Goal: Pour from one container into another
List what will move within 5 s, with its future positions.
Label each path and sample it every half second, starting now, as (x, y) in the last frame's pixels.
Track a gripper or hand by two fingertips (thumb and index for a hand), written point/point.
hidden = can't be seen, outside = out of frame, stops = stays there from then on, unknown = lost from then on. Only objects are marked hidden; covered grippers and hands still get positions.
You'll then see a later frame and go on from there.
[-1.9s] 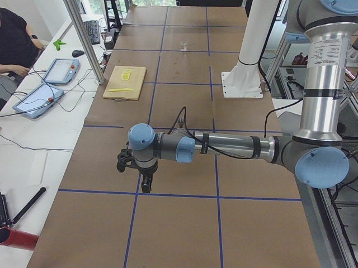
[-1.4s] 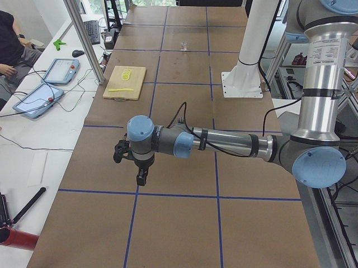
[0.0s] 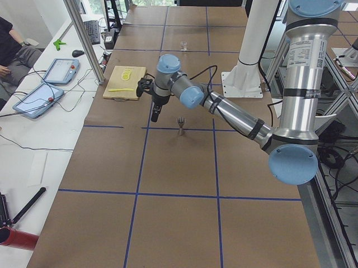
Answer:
human hand on the left: (10, 69)/(10, 73) (10, 69)/(10, 73) (10, 69)/(10, 73) (11, 69)/(13, 75) (12, 69)/(16, 76) outside outside (6, 52)/(4, 56) outside outside (11, 6)/(13, 9)
human hand on the right: (26, 46)/(31, 47) (24, 44)/(30, 46) (23, 43)/(29, 46) (25, 51)/(29, 55) (26, 55)/(29, 60) (25, 40)/(28, 44) (25, 28)/(27, 32) outside outside outside (8, 3)/(11, 5)
robot's left gripper: (154, 121)/(159, 107) (184, 109)/(182, 96) (198, 113)/(194, 101) (202, 119)/(199, 108) (196, 127)/(192, 115) (189, 131)/(186, 118) (188, 131)/(186, 118) (187, 129)/(185, 117) (186, 131)/(184, 120) (184, 133)/(182, 123) (180, 132)/(179, 124)
robot's right gripper: (176, 6)/(176, 2) (175, 6)/(176, 2) (175, 7)/(175, 3) (175, 6)/(175, 3) (174, 6)/(175, 2) (177, 6)/(177, 2) (184, 10)/(185, 5) (186, 24)/(188, 19) (190, 32)/(191, 28) (193, 33)/(194, 29) (194, 34)/(195, 29)

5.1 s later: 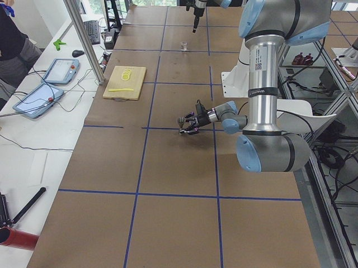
metal jigger: (181, 126) (181, 126) (181, 126) (180, 122) (179, 114) (178, 108) (177, 101) (177, 95) stops
human hand on the left: (11, 6)/(13, 9) outside outside outside outside outside outside (2, 42)/(2, 46) outside outside outside
human hand on the right: (8, 3)/(11, 5) (11, 5)/(16, 8) (15, 8)/(21, 12) (19, 9)/(23, 10) (23, 7)/(24, 3) (24, 18)/(26, 15) (24, 31)/(28, 30) (24, 42)/(29, 44) (18, 42)/(24, 43) (21, 41)/(26, 43) (29, 39)/(34, 41)
robot's left gripper: (180, 132)/(179, 124) (179, 132)/(178, 125) (178, 131)/(177, 125) (176, 131)/(175, 125) (174, 122)/(174, 119) (170, 107)/(171, 104) (171, 100)/(171, 98) stops
robot's right gripper: (194, 34)/(195, 30) (194, 34)/(195, 30) (194, 34)/(195, 30) (194, 34)/(195, 30) (194, 35)/(195, 30) (196, 41)/(196, 35) (193, 40)/(193, 34) (189, 40)/(189, 35) (189, 42)/(188, 35) (189, 45)/(188, 39) (188, 48)/(187, 42)

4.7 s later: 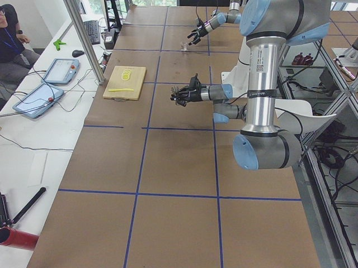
human hand on the left: outside outside (36, 49)/(39, 52) (49, 33)/(52, 37) (49, 28)/(53, 32) (49, 24)/(53, 27) (49, 23)/(53, 25) (48, 23)/(53, 24) (47, 23)/(52, 24) (46, 23)/(51, 25) (43, 23)/(46, 25)
human hand on the right: (23, 41)/(29, 43) (33, 37)/(37, 40) (42, 33)/(45, 36) (37, 29)/(34, 34) (40, 26)/(36, 29) (44, 24)/(39, 25) (39, 24)/(34, 26) (32, 26)/(26, 29) (34, 25)/(28, 28) (38, 24)/(33, 26) (42, 25)/(38, 28)
robot's right gripper: (189, 46)/(188, 39) (188, 50)/(187, 43) (187, 50)/(186, 43) (185, 50)/(184, 43) (183, 50)/(183, 43) (182, 53)/(181, 46) (182, 52)/(181, 46) (182, 52)/(181, 45) (181, 51)/(181, 46) stops

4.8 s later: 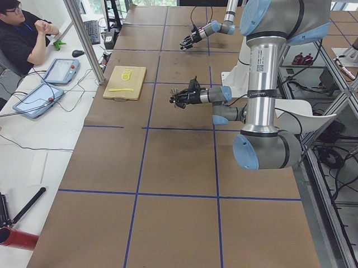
metal jigger: (175, 98) (175, 86) (174, 74) (174, 62) (173, 62) (173, 62) (172, 62) (172, 62) (173, 61) stops
small clear glass cup: (183, 45) (181, 43) (179, 42) (177, 41) (176, 41) (175, 40) (173, 40) stops
human hand on the left: (46, 23)/(50, 25) (36, 24)/(38, 25) (27, 24)/(25, 24) (17, 25)/(13, 23) (16, 26)/(11, 24) stops
human hand on the right: (41, 22)/(37, 25) (42, 31)/(40, 34) (44, 40)/(43, 44) (45, 49)/(46, 54) stops
robot's left gripper: (170, 102)/(171, 99) (170, 93)/(171, 91) (172, 73)/(174, 72) (171, 65)/(172, 63) (168, 66)/(170, 64) (169, 65)/(171, 64) (169, 66)/(172, 64) (170, 65)/(172, 64) (171, 63)/(173, 61) stops
robot's right gripper: (181, 50)/(180, 46) (180, 48)/(179, 45) (177, 46)/(176, 43) (175, 47)/(173, 44) (173, 47)/(171, 42) (173, 46)/(170, 42) (172, 46)/(169, 41) stops

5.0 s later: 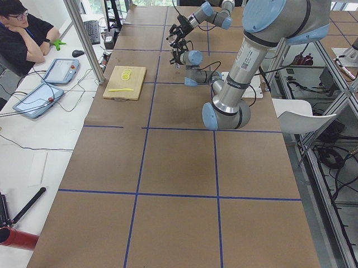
robot's right gripper: (170, 47)/(166, 41) (170, 47)/(167, 41) (170, 48)/(167, 42) (169, 47)/(166, 40) (168, 46)/(165, 39) (168, 45)/(164, 38) (168, 45)/(165, 38) (168, 45)/(165, 38) (168, 45)/(165, 38) (168, 44)/(165, 37) (166, 40)/(163, 33)

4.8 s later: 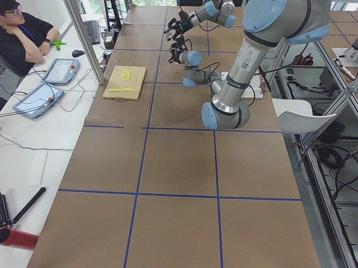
metal jigger: (174, 57) (167, 60) (160, 64) (155, 73) (151, 89) (151, 101) (152, 111) (153, 118) (155, 123) (158, 126) (161, 126)
small clear glass cup: (169, 35) (169, 33) (169, 31) (170, 30) (174, 31) (175, 32) (176, 34) (177, 35) (178, 35) stops
robot's left gripper: (171, 58)/(173, 57) (167, 58)/(170, 57) (157, 65)/(159, 63) (149, 74)/(150, 72) (145, 93)/(146, 91) (145, 105)/(146, 103) (147, 116)/(147, 114) (148, 125)/(148, 123) (150, 130)/(150, 127) (155, 133)/(154, 130) (158, 131)/(157, 128)
robot's right gripper: (167, 41)/(164, 35) (165, 36)/(163, 31) (165, 35)/(164, 30) (168, 36)/(167, 31) (171, 36)/(172, 32) (172, 36)/(173, 33) (173, 38)/(174, 34) (175, 39)/(176, 36) stops

